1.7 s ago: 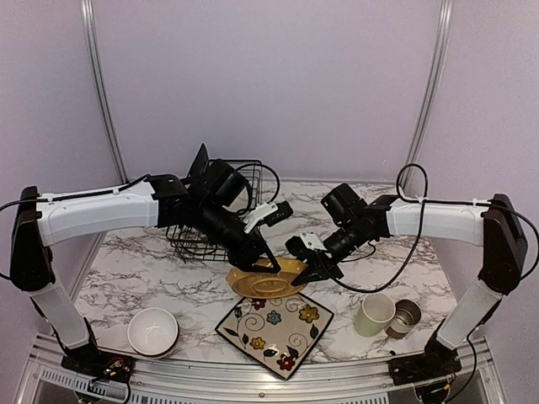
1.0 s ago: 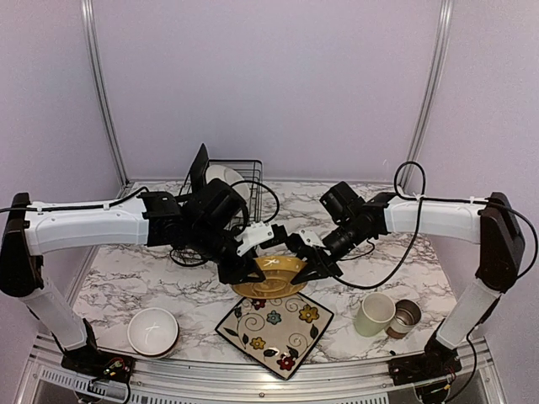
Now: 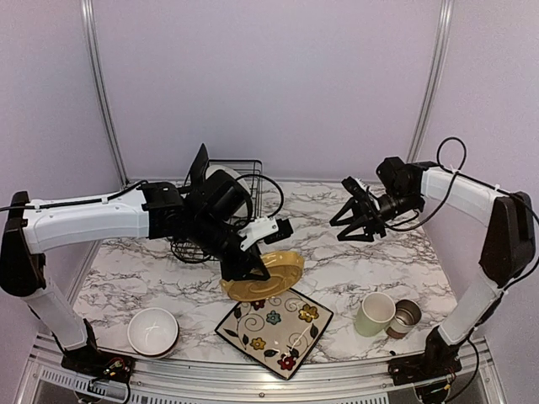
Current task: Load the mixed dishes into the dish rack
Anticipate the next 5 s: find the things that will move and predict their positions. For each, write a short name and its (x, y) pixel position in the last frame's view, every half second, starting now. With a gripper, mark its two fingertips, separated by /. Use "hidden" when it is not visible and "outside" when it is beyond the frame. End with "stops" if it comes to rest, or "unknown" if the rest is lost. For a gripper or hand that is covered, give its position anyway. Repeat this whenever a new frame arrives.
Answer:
yellow scalloped plate: (263, 276) (265, 241) (216, 191) (188, 197) (190, 200) (192, 202) (194, 204) (196, 202) (203, 193) (215, 181) (217, 179)
white ribbed dish: (228, 191) (228, 191) (228, 191) (228, 191) (228, 191) (228, 191) (228, 191) (229, 190) (232, 185) (239, 183) (239, 183)
robot's left gripper: (266, 270)/(268, 278) (267, 232)/(271, 238) (221, 180)/(229, 182) (191, 185)/(199, 185) (187, 190)/(194, 189) (192, 190)/(198, 189) (195, 197)/(201, 196) (196, 189)/(203, 188) (202, 182)/(208, 181) (216, 170)/(221, 169) (219, 169)/(225, 168)
robot's right gripper: (339, 238)/(332, 224) (342, 231)/(340, 218) (341, 231)/(340, 218) (328, 227)/(330, 215) (287, 222)/(290, 210) (273, 223)/(277, 213) (265, 229)/(268, 219) (257, 243)/(259, 231) (257, 245)/(259, 233) (258, 246)/(260, 234) (259, 251)/(260, 239)

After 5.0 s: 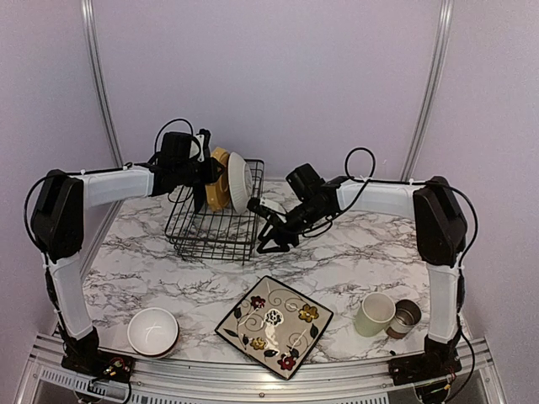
yellow scalloped plate: (217, 179) (220, 171) (224, 168) (229, 168) (235, 173) (242, 179) (249, 183) stops
black wire dish rack: (218, 210) (219, 210) (221, 210) (223, 210) (227, 209) (231, 208) stops
white ribbed dish: (239, 183) (241, 183) (243, 183) (247, 183) (252, 183) (256, 182) (260, 182) (256, 183) stops
black square plate: (201, 178) (202, 178) (204, 178) (208, 177) (215, 175) (221, 173) stops
robot's left gripper: (219, 169)/(225, 168) (220, 160)/(226, 159) (224, 159)/(229, 157) (227, 158)/(231, 156) (232, 166)/(237, 165) (240, 174)/(244, 173) (244, 169)/(255, 169) (239, 148)/(255, 149) (226, 163)/(238, 163) (229, 187)/(237, 188) (226, 220)/(233, 221)
robot's right gripper: (259, 252)/(260, 240) (258, 254)/(259, 242) (258, 254)/(259, 243) (259, 256)/(261, 245) (272, 224)/(276, 215) (278, 212)/(286, 202) (280, 208)/(288, 199) (279, 208)/(287, 199) (283, 204)/(291, 196) (281, 201)/(290, 192) (280, 196)/(291, 187)

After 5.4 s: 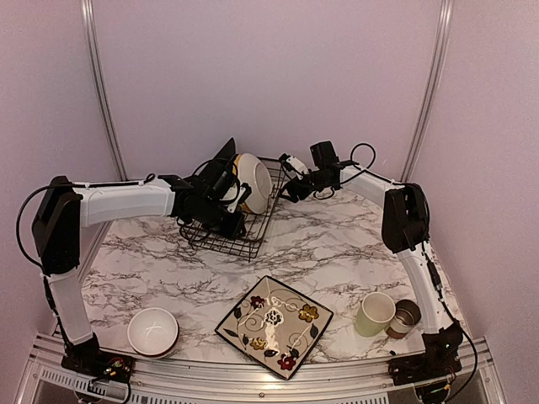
robot's left gripper: (238, 233)/(245, 235) (264, 240)/(269, 242) (265, 228)/(276, 233) (200, 181)/(217, 182) (168, 206)/(187, 207) (175, 215)/(191, 216) (191, 220)/(206, 223) (200, 174)/(217, 175) (232, 190)/(245, 190) (236, 186)/(244, 186) (236, 179)/(248, 179)
robot's right gripper: (279, 196)/(290, 188) (278, 197)/(288, 189) (276, 197)/(286, 188) (277, 199)/(288, 190) (294, 201)/(304, 189) (297, 205)/(307, 192) (297, 205)/(306, 192) (297, 205)/(306, 192) (297, 207)/(306, 194) (296, 210)/(304, 198) (295, 212)/(303, 199)

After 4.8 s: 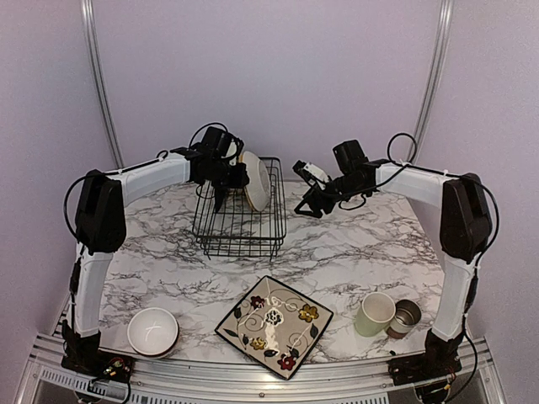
square floral plate: (274, 324) (274, 324) (274, 324) (274, 324) (274, 324) (275, 323) (277, 318) (274, 303) (275, 284) (274, 275) (270, 269)
robot's left gripper: (240, 181)/(247, 181) (231, 177)/(247, 177) (225, 159)/(245, 164) (258, 300)/(263, 323) (257, 342)/(253, 367) (252, 341)/(245, 360) (261, 336)/(258, 342) (264, 312)/(263, 318) (273, 293)/(273, 298) (273, 280)/(273, 285) (272, 259)/(275, 276)
robot's right gripper: (296, 212)/(304, 199) (295, 212)/(303, 200) (294, 215)/(302, 202) (305, 264)/(304, 245) (306, 279)/(304, 259) (308, 274)/(307, 254) (311, 274)/(311, 256) (323, 264)/(319, 242) (331, 291)/(317, 266) (324, 288)/(317, 275) (308, 265)/(307, 264)

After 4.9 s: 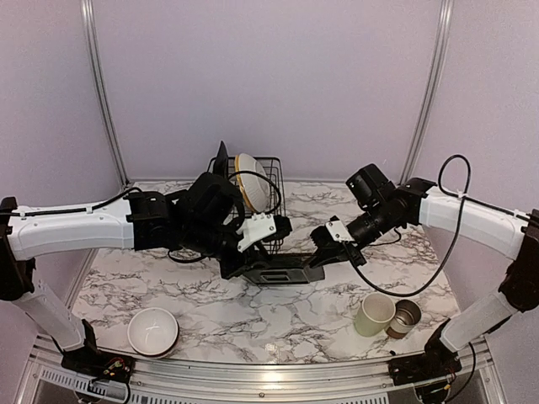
square floral plate: (273, 268) (268, 271) (266, 272) (264, 274) (251, 276) (235, 235) (218, 187) (213, 173) (213, 170) (220, 172) (226, 174)
robot's left gripper: (267, 259)/(270, 271) (273, 265)/(276, 285) (270, 268)/(272, 281) (269, 274)/(270, 280) (261, 276)/(262, 281) (234, 185)/(237, 189) (214, 179)/(219, 181) (205, 158)/(210, 158) (210, 164)/(214, 164) (217, 165)/(221, 165) (226, 165)/(230, 165)
robot's right gripper: (311, 265)/(310, 264) (305, 265)/(304, 263) (304, 266)/(303, 264) (304, 267)/(303, 265) (332, 239)/(326, 225) (346, 231)/(342, 219) (344, 234)/(339, 222) (343, 237)/(339, 225) (343, 239)/(339, 226) (341, 241)/(337, 229) (341, 243)/(336, 232)

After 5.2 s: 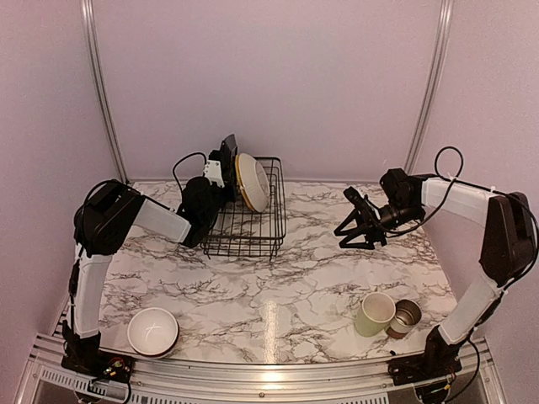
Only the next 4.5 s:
robot's left gripper: (228, 169)/(232, 170) (227, 171)/(232, 172) (211, 142)/(223, 142) (218, 131)/(233, 131) (205, 156)/(220, 154) (202, 170)/(217, 169) (207, 183)/(221, 182) (205, 187)/(219, 186) (207, 185)/(219, 184) (218, 194)/(228, 193)
robot's right gripper: (341, 245)/(336, 234) (340, 249)/(336, 239) (341, 251)/(336, 241) (341, 251)/(336, 241) (293, 231)/(291, 215) (251, 249)/(249, 235) (251, 265)/(249, 254) (247, 239)/(247, 224) (246, 252)/(246, 238) (251, 260)/(250, 249)

